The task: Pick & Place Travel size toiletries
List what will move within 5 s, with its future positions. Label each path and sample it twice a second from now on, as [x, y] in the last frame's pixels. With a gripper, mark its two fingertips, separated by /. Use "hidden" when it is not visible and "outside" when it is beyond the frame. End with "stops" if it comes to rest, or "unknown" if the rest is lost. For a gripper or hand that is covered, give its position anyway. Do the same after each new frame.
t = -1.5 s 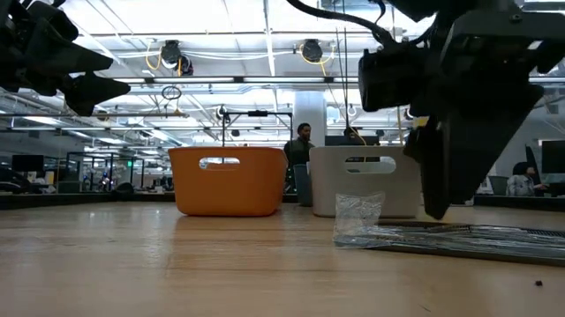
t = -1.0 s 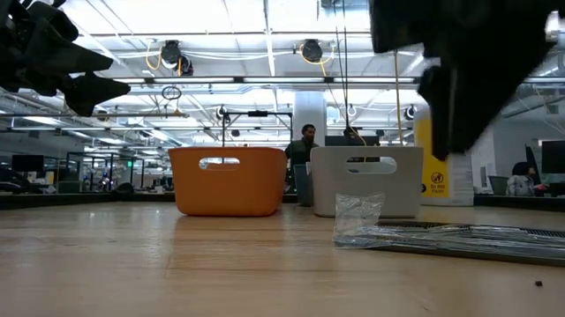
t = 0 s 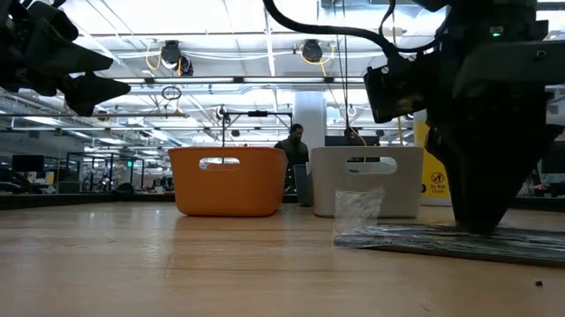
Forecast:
small plastic-wrapped black comb: [457, 232] [444, 230] [431, 227] [422, 221] [427, 221] [436, 225] [419, 215] [385, 156] [362, 124] [352, 130] [346, 140]
large plastic-wrapped black comb: [468, 247] [461, 249] [454, 250] stops
unwrapped black comb: [472, 233] [454, 232] [436, 231] [430, 227] [432, 227] [429, 227] [410, 223] [402, 220] stops
robot's right gripper: [477, 235]/[469, 231] [475, 240]/[474, 239] [423, 201]/[423, 201] [388, 132]/[378, 139] [414, 221]/[394, 213] [408, 221]/[402, 218] [395, 195]/[395, 195] [369, 128]/[369, 128] [343, 48]/[343, 48] [321, 59]/[321, 59] [340, 118]/[340, 118]

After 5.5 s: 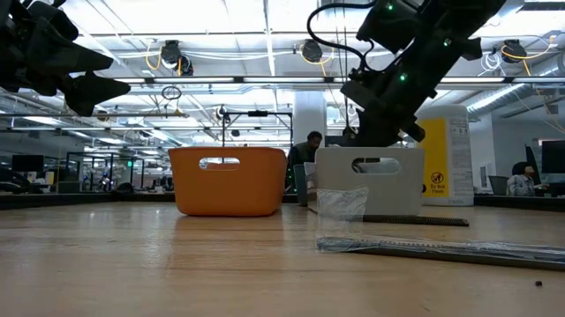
large plastic-wrapped black comb: [454, 250] [454, 250] [454, 250] [454, 250] [454, 250] [454, 250] [454, 250] [454, 250] [450, 251] [446, 252] [434, 233]
robot's right gripper: [356, 150]/[356, 150] [356, 151]/[358, 151] [338, 137]/[347, 142] [302, 47]/[302, 62] outside/[322, 7] outside outside [448, 98]/[422, 127] [492, 232]/[458, 228] [513, 287]/[494, 274] [493, 275]/[493, 275]

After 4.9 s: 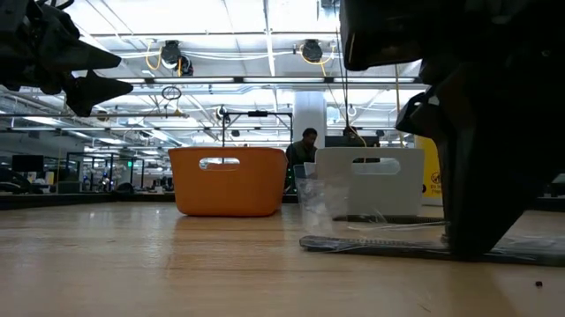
large plastic-wrapped black comb: [441, 251] [403, 160] [358, 70] [361, 101] [364, 131] [367, 162] hidden hidden hidden hidden hidden
unwrapped black comb: [401, 220] [401, 220] [401, 220] [401, 220] [401, 220] [401, 220] [401, 220] [401, 220] [401, 220] [404, 222] [412, 227]
robot's left gripper: [134, 85]/[123, 62] [134, 86]/[123, 62] [134, 86]/[123, 62] [134, 85]/[123, 62] [134, 85]/[123, 61] [135, 84]/[123, 60] [135, 84]/[123, 60] [134, 83]/[120, 57] [136, 100]/[126, 75] [158, 115]/[147, 98] [188, 161]/[182, 150]
robot's right gripper: [497, 283]/[497, 283] [425, 151]/[425, 151] [374, 51]/[374, 51] [343, 46]/[343, 46] [345, 96]/[345, 96] [364, 146]/[364, 146] [355, 150]/[360, 152] [325, 85]/[327, 95] [408, 136]/[401, 139] [440, 196]/[432, 198] [465, 169]/[445, 184]

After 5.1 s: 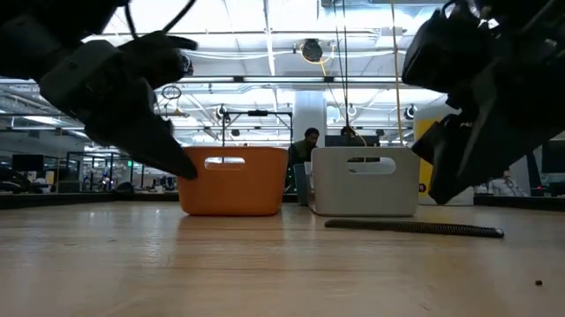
unwrapped black comb: [413, 228] [413, 228] [414, 230] [411, 232] [408, 234] [420, 235] [434, 235] [419, 232] [398, 232] [390, 228] [396, 219]
robot's left gripper: [198, 168]/[191, 157] [276, 157]/[274, 147] [283, 228]/[288, 229] [299, 226]/[307, 228] [315, 221]/[314, 222] [335, 212]/[337, 214] [348, 235]/[342, 232] [336, 249]/[326, 228] [341, 240]/[326, 205] [333, 248]/[339, 207] [301, 229]/[314, 210]
robot's right gripper: [460, 157]/[438, 175] [455, 163]/[426, 176] [461, 201]/[441, 201] [464, 217]/[431, 220] [448, 203]/[416, 210] [448, 260]/[424, 247] [470, 266]/[447, 247] [458, 263]/[438, 246] [451, 261]/[432, 245] [443, 261]/[422, 246] [440, 260]/[419, 246]

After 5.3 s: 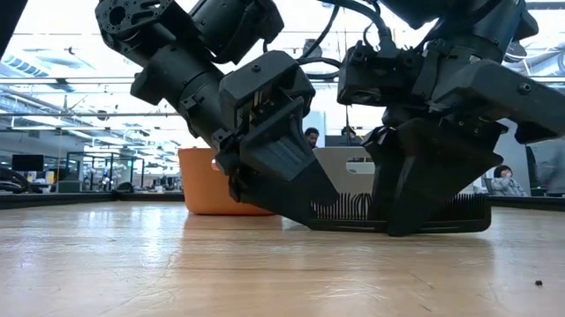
unwrapped black comb: [399, 213] [400, 169] [401, 126] [383, 128] [368, 133] [364, 145] hidden hidden hidden hidden hidden
robot's left gripper: [300, 228]/[314, 213] [306, 219]/[317, 204] [288, 156]/[293, 138] [297, 143]/[304, 123] [306, 129]/[310, 110] [307, 127]/[312, 107] [308, 126]/[314, 105] [243, 11]/outside [144, 28]/[134, 7] [118, 60]/[100, 37] [113, 82]/[93, 61]
robot's right gripper: [437, 259]/[416, 246] [418, 250]/[417, 250] [388, 131]/[388, 131] [347, 83]/[347, 84] [360, 134]/[361, 135] [354, 140]/[360, 144] [346, 135]/[360, 143] [342, 26]/[345, 54] outside/[412, 15] [470, 3]/[445, 35] [466, 27]/[441, 51]

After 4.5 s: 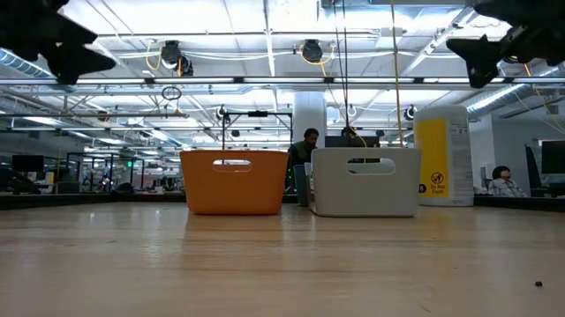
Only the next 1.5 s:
robot's left gripper: [118, 60]/[100, 37] [113, 82]/[93, 61] [112, 77]/[88, 56] [112, 76]/[88, 55]
robot's right gripper: [470, 3]/[445, 35] [466, 27]/[441, 51] [470, 58]/[442, 76] [468, 73]/[441, 89]

